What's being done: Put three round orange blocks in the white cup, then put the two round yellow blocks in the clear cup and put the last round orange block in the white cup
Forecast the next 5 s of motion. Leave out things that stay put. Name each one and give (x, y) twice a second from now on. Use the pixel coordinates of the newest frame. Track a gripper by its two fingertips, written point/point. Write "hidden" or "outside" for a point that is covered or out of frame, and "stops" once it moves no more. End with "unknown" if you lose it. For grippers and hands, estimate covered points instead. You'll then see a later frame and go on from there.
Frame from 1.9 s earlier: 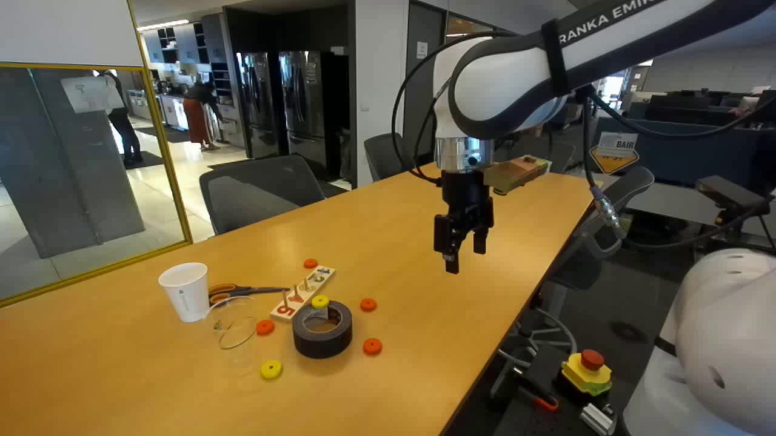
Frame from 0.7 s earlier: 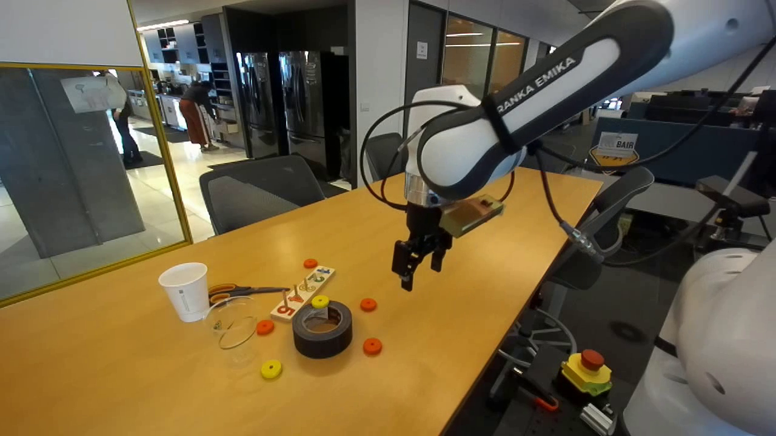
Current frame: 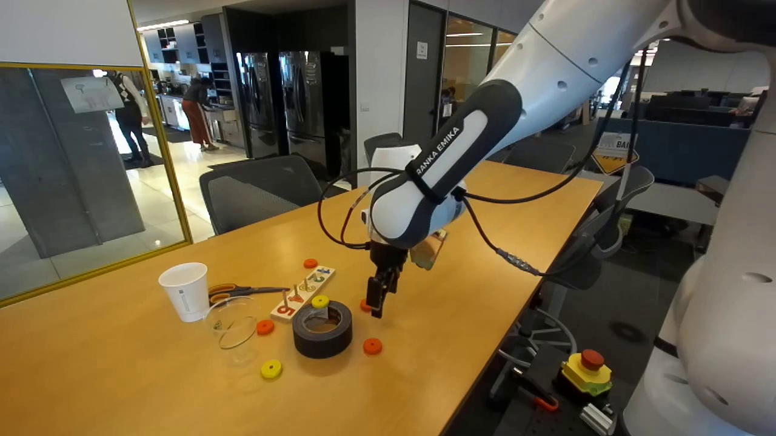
round orange block: (367, 304) (367, 304) (367, 304) (367, 304) (369, 304) (353, 292) (332, 282) (279, 280) (238, 278) (209, 274) (189, 272)
gripper: (392, 292)/(378, 315) (376, 293)/(370, 315) (375, 291)/(369, 312) (371, 292)/(367, 313) (371, 298)/(370, 310) (370, 297)/(368, 308) (336, 276)/(331, 287) (283, 273)/(276, 284) (236, 278)/(227, 289) (209, 267)/(198, 278) (196, 269)/(184, 280)

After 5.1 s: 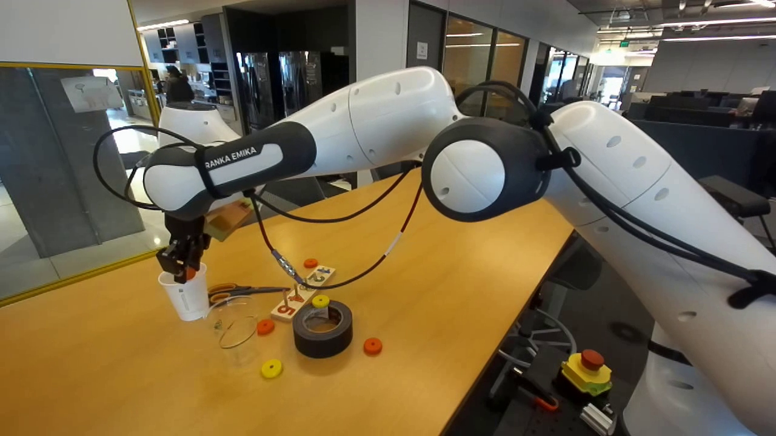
gripper: (194, 269)/(183, 280) (190, 263)/(178, 274) (197, 255)/(174, 275) (217, 228)/(191, 251) (264, 206)/(240, 225) (318, 223)/(296, 239) (329, 241)/(307, 254) (328, 254)/(306, 266) (326, 263)/(305, 276) (321, 260)/(300, 273) (320, 260)/(300, 273)

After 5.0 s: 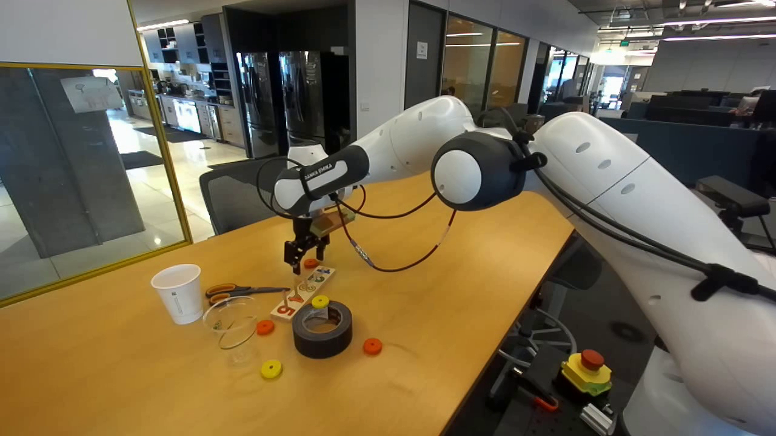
round orange block: (310, 263) (310, 263) (309, 263) (303, 266) (281, 266) (246, 264) (212, 264) (189, 264) hidden hidden hidden
gripper: (320, 260)/(300, 273) (319, 259)/(299, 271) (315, 263)/(306, 269) (312, 264)/(302, 270) (291, 267)/(281, 274) (253, 259)/(242, 266) (216, 252)/(204, 261) (191, 263)/(178, 273) (187, 264)/(169, 279) (198, 253)/(169, 277) (221, 229)/(192, 251)

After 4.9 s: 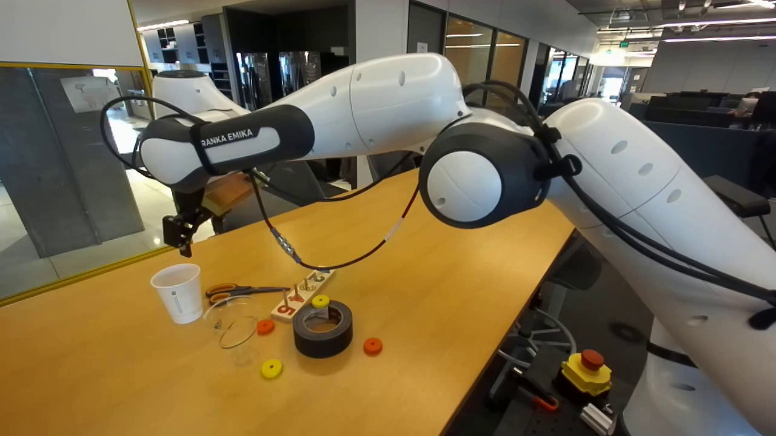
black tape roll: (323, 329) (323, 329) (323, 329) (323, 329) (323, 329) (323, 329) (323, 329) (323, 329) (316, 332) (311, 332) (307, 333)
gripper: (218, 232)/(189, 254) (241, 226)/(227, 247) (270, 255)/(275, 273) (282, 291)/(303, 305) (272, 294)/(298, 310) (260, 294)/(287, 311) (261, 302)/(290, 319) (261, 311)/(290, 327) (255, 309)/(284, 325) (245, 306)/(275, 322) (236, 303)/(266, 319)

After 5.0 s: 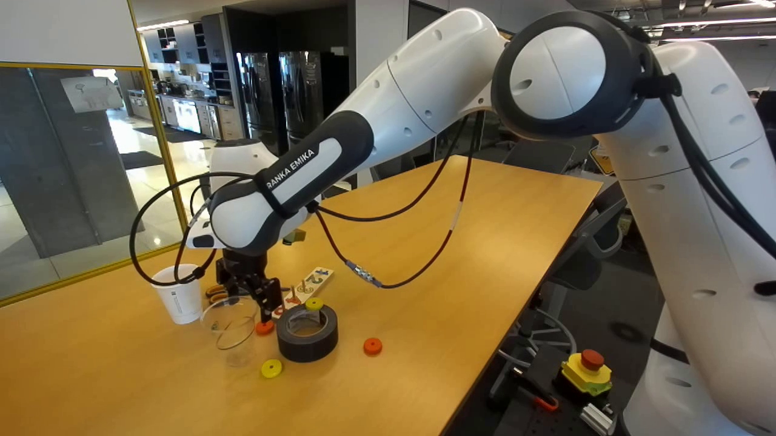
round orange block: (264, 327) (264, 327) (263, 327) (263, 327) (263, 327) (263, 327) (261, 326) (259, 324) (245, 305) (219, 286) (188, 281)
gripper: (236, 303)/(266, 319) (238, 309)/(268, 325) (243, 313)/(271, 328) (247, 311)/(275, 327) (251, 312)/(278, 327) (252, 313)/(279, 328) (258, 320)/(274, 328) (259, 319)/(270, 325) (247, 300)/(259, 307) (222, 273)/(232, 281) (187, 273)/(197, 283)

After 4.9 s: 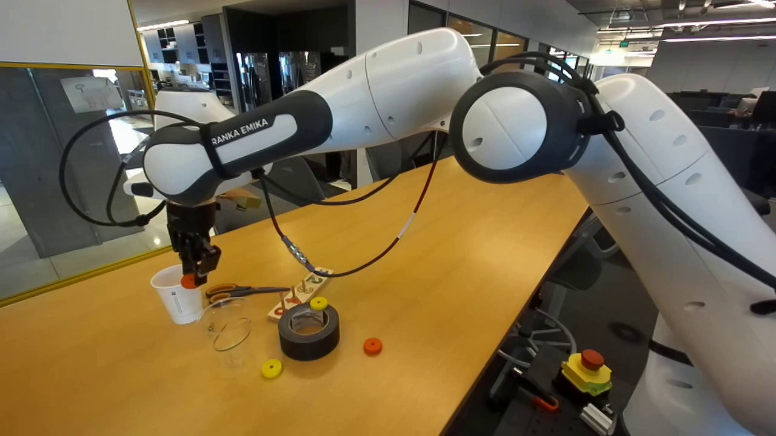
round orange block: (190, 281) (175, 278) (166, 276) hidden hidden hidden hidden hidden hidden hidden hidden
gripper: (192, 272)/(202, 281) (169, 275)/(179, 285) (172, 264)/(180, 274) (180, 264)/(187, 274) (186, 246)/(195, 268) (216, 215)/(212, 239) (259, 202)/(246, 222) (295, 212)/(279, 227) (316, 228)/(300, 241) (320, 247)/(303, 263) (341, 274)/(323, 296)

